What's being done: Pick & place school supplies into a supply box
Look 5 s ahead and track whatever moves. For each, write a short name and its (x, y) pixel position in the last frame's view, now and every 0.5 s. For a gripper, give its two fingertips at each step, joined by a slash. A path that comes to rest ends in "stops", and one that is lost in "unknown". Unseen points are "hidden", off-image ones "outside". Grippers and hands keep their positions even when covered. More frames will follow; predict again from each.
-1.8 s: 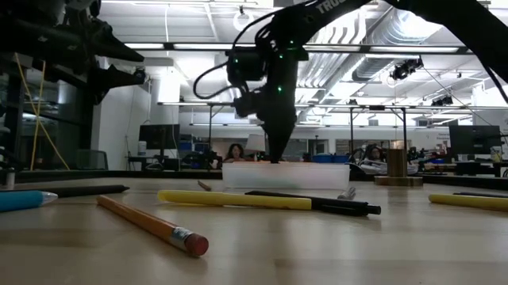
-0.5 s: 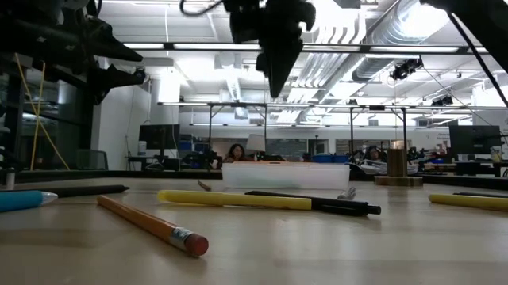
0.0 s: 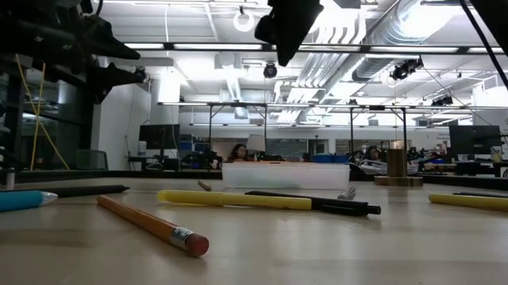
gray pen: (347, 194) (347, 194) (347, 194) (347, 194) (347, 194) (347, 194) (346, 194) (345, 194) (341, 189) (335, 175) (323, 129)
robot's left gripper: (143, 81)/(139, 58) (141, 73)/(135, 47) (137, 63)/(128, 36) (134, 63)/(125, 36) (135, 65)/(126, 37) stops
robot's right gripper: (290, 60)/(286, 63) (299, 49)/(293, 53) (307, 53)/(300, 57) (352, 133)/(343, 136) (356, 163)/(347, 164) (354, 179)/(345, 179) (359, 199)/(350, 199) (353, 203)/(344, 202) (348, 203)/(346, 203) (341, 182)/(340, 182) (325, 126)/(325, 126)

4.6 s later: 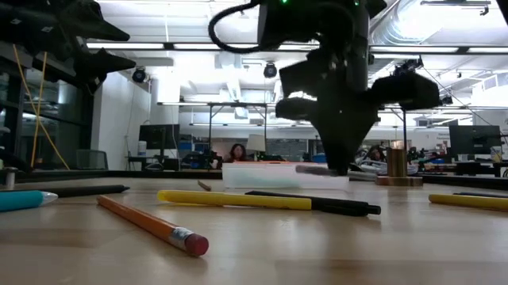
gray pen: (334, 173) (320, 117) (305, 62) (297, 29) hidden hidden hidden hidden hidden (259, 41) (270, 55)
robot's right gripper: (339, 175)/(338, 175) (318, 109)/(318, 109) (289, 42)/(289, 43) outside outside outside outside outside outside (254, 39)/(254, 39) (268, 54)/(268, 54)

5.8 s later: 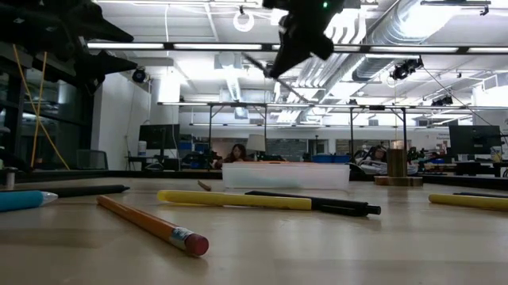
gray pen: (275, 78) (272, 120) (278, 130) (284, 164) (287, 167) (288, 168) (287, 168) (294, 176) (302, 184) stops
robot's left gripper: (137, 67)/(132, 40) (137, 67)/(132, 40) (137, 68)/(132, 41) (137, 68)/(132, 41) (137, 68)/(132, 41) (137, 68)/(132, 41) (137, 68)/(132, 42) (135, 73)/(130, 48) stops
robot's right gripper: (272, 77)/(272, 76) (272, 121)/(272, 121) (275, 131)/(275, 131) (280, 162)/(280, 161) (282, 167)/(282, 167) (284, 168)/(283, 168) (283, 168)/(282, 168) (284, 167)/(283, 167) (277, 125)/(277, 126) (282, 85)/(282, 88) (328, 82)/(325, 85)

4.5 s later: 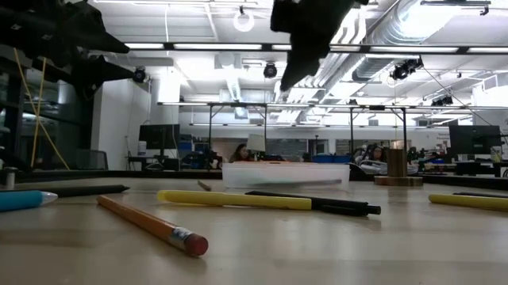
robot's left gripper: (134, 76)/(128, 51) (133, 76)/(128, 51) (134, 91)/(132, 66) (134, 100)/(134, 76) (134, 101)/(134, 76) (134, 101)/(135, 76) (133, 103)/(136, 78) (134, 103)/(136, 78) (128, 109)/(131, 85) stops
robot's right gripper: (282, 85)/(282, 88) (328, 82)/(325, 85) (363, 79)/(359, 81) (388, 39)/(384, 43) (427, 21)/(423, 25) (475, 64)/(471, 68) outside/(498, 105) outside (474, 161)/(467, 168) (458, 160)/(453, 163) (487, 197)/(482, 198)

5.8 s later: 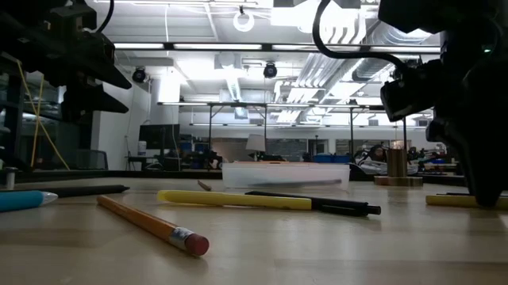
yellow highlighter: (481, 203) (479, 203) (430, 141) (333, 74) (263, 20) (251, 7) (245, 0) (245, 0) (245, 0) (243, 1) (240, 2)
robot's left gripper: (127, 110)/(130, 86) (127, 110)/(130, 86) (129, 108)/(131, 83) (139, 77)/(136, 46) (150, 48)/(143, 13) (176, 38)/(169, 2) (215, 16)/outside (239, 19)/outside (243, 18)/outside (245, 12)/outside (245, 15)/outside
robot's right gripper: (482, 218)/(480, 218) (483, 217)/(483, 217) (390, 139)/(390, 139) (297, 73)/(297, 74) (247, 2)/(247, 2) outside outside outside outside outside outside

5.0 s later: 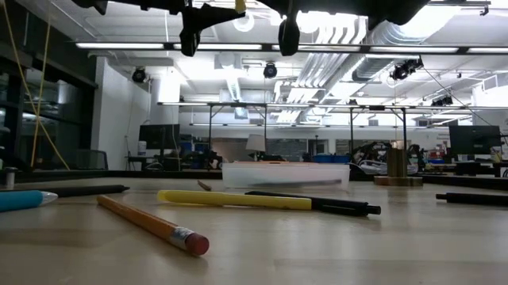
yellow highlighter: (240, 2) (240, 4) (239, 6) (230, 12) (218, 18) (200, 17) (194, 16) (199, 15) (211, 5) (250, 9) (278, 22)
robot's left gripper: (245, 15)/outside outside (245, 2)/outside (241, 14)/(242, 8) (229, 20)/(229, 14) (208, 14)/(208, 10) (203, 15)/(203, 10) (206, 15)/(206, 11) outside (257, 6)/(258, 2) (286, 23)/(287, 20)
robot's right gripper: outside outside outside outside outside (254, 41)/(254, 47) (322, 100)/(322, 105) (387, 82)/(387, 85) (418, 76)/(418, 79) (424, 71)/(424, 74) (422, 73)/(423, 75)

